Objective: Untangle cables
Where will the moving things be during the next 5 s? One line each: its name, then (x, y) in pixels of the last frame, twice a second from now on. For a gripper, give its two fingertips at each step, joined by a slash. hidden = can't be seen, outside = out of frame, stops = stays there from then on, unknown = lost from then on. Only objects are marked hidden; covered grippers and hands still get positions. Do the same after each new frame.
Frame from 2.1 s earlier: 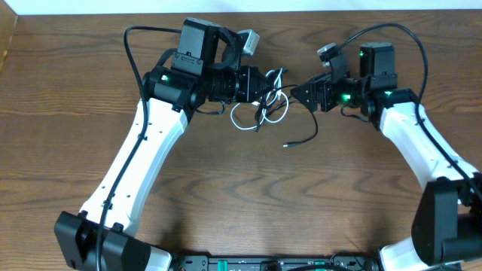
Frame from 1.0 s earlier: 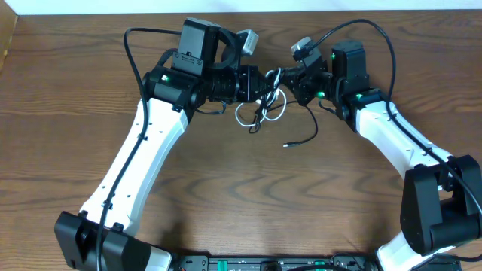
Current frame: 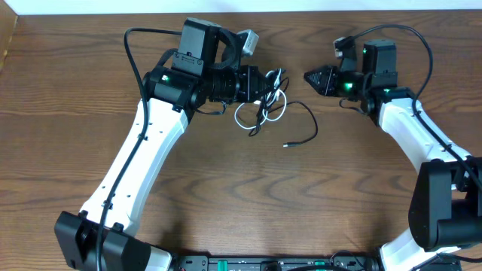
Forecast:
white cable: (266, 102) (266, 102) (266, 102) (265, 102) (264, 102) (264, 104) (264, 107) (260, 106) (258, 105) (259, 102) (263, 89)
black cable: (282, 111) (282, 111) (281, 112) (281, 114) (278, 115) (277, 116) (278, 117) (278, 115) (285, 113) (298, 112) (303, 112)
robot's left gripper: (271, 86)/(273, 86) (271, 86)/(273, 86) (271, 86)/(273, 86) (271, 87)/(272, 87) (271, 87)/(272, 87) (271, 87)/(272, 87) (278, 91)/(279, 91) (276, 89)/(277, 89) (261, 91)/(263, 91) (260, 91)/(262, 91) (275, 62)/(276, 63)
robot's right gripper: (305, 75)/(310, 76) (297, 68)/(302, 82) (279, 73)/(283, 87) (279, 76)/(281, 84) (277, 78)/(278, 83) (274, 75)/(277, 88) (272, 81)/(273, 86) (280, 96)/(280, 96) (292, 92)/(292, 92) (323, 83)/(323, 83) (334, 99)/(343, 104)

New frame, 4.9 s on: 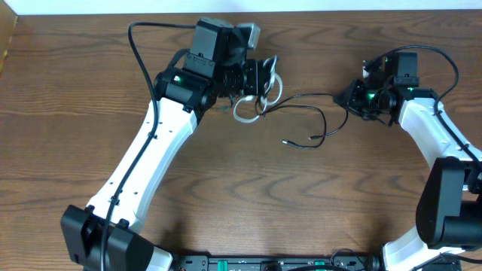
white cable: (260, 93) (274, 70) (278, 67) (277, 76) (277, 79) (282, 76) (286, 73) (303, 68) (315, 67) (293, 75) (279, 74)
black cable: (304, 114) (296, 104) (292, 103) (290, 104) (290, 105) (290, 104) (289, 104) (290, 102) (289, 102) (286, 106) (285, 107)
robot's left gripper: (269, 73)/(270, 73) (282, 35)/(284, 35) (279, 51)/(280, 51) (276, 60)/(277, 60) (278, 62)/(279, 62) (279, 63)/(280, 63) (274, 62)/(275, 62) (271, 61)/(272, 61) stops
robot's right gripper: (335, 99)/(337, 100) (322, 95)/(344, 101) (318, 68)/(338, 67) (300, 69)/(317, 64) (289, 74)/(303, 69) (283, 77)/(290, 73) (296, 66)/(296, 66) (354, 47)/(354, 47) (393, 69)/(393, 69) (418, 96)/(418, 96) (361, 72)/(378, 75)

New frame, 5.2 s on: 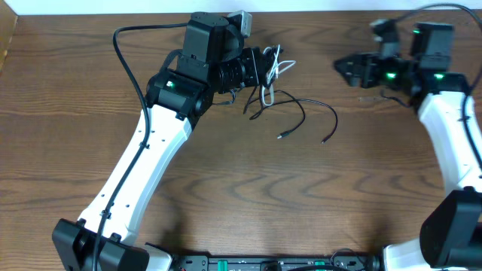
white cable: (275, 72) (272, 76) (273, 74) (278, 70) (295, 64) (316, 63) (326, 71) (330, 75) (321, 70) (312, 62) (313, 67)
robot's right gripper: (329, 63)/(349, 59) (281, 75)/(300, 57) (280, 70)/(294, 56) (284, 64)/(284, 64) (332, 58)/(332, 58) (384, 65)/(384, 65) (409, 85)/(409, 85) (415, 93)/(415, 93) (365, 84)/(365, 84) (354, 65)/(354, 65) (388, 70)/(388, 70)

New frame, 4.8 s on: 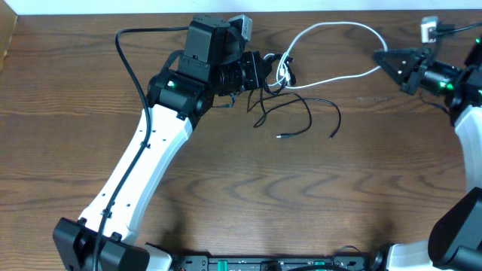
white cable: (317, 57) (307, 82) (294, 94) (288, 96) (287, 96) (287, 97) (286, 98) (287, 99) (282, 100) (272, 102) (276, 94)
robot's left gripper: (269, 67)/(270, 67) (269, 67)/(270, 66) (269, 67)/(270, 66) (269, 67)/(270, 66) (264, 64)/(265, 64) (262, 63)/(263, 63) (262, 63)/(263, 63) (262, 64)/(263, 63) (250, 72)/(251, 72) (249, 78)/(250, 78) (261, 72)/(263, 72)
robot's right gripper: (374, 56)/(374, 56) (402, 85)/(403, 86) (352, 72)/(364, 73) (291, 64)/(301, 61) (287, 56)/(294, 56) (270, 62)/(275, 62) (264, 66)/(268, 66) (264, 65)/(267, 65) (271, 52)/(271, 52) (325, 40)/(325, 40) (343, 49)/(347, 51)

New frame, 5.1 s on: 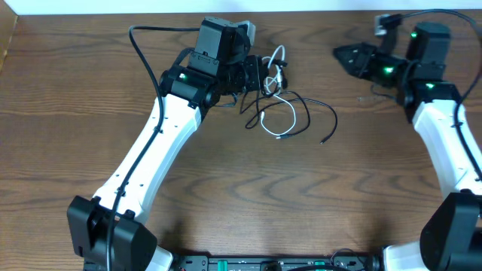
white cable: (277, 92) (280, 93) (280, 96) (281, 99) (283, 100) (282, 102) (277, 93) (270, 98) (270, 98) (270, 100) (273, 96)
robot's left gripper: (266, 71)/(267, 71) (272, 72)/(273, 72) (272, 72)/(273, 72) (282, 78)/(284, 78) (283, 79)/(285, 79) (283, 79)/(284, 79) (271, 83)/(273, 83) (262, 88)/(263, 88) stops
robot's right gripper: (330, 52)/(335, 54) (295, 53)/(298, 52) (286, 55)/(291, 56) (285, 54)/(291, 55) (286, 58)/(292, 60) (283, 61)/(286, 62) (298, 48)/(298, 48) (350, 41)/(350, 41) (297, 57)/(304, 60) (270, 64)/(277, 66) (267, 63)/(267, 63)

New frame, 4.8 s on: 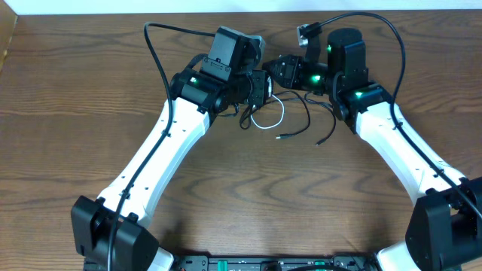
white cable: (270, 102) (278, 88) (276, 93) (272, 98) (274, 95) (280, 90) (289, 83) (297, 75) (335, 71) (352, 86) (345, 100)
black cable: (285, 111) (289, 110) (291, 110) (291, 110) (291, 109) (292, 109) (294, 110) (297, 111) (300, 108) stops
robot's right gripper: (265, 65)/(267, 66) (287, 50)/(287, 50) (356, 39)/(356, 39) (343, 54)/(348, 58) (291, 76)/(297, 77) (275, 88)/(281, 88) (278, 81)/(278, 81) (334, 50)/(334, 50) (398, 52)/(398, 52) (442, 84)/(442, 84) (431, 112)/(431, 112)

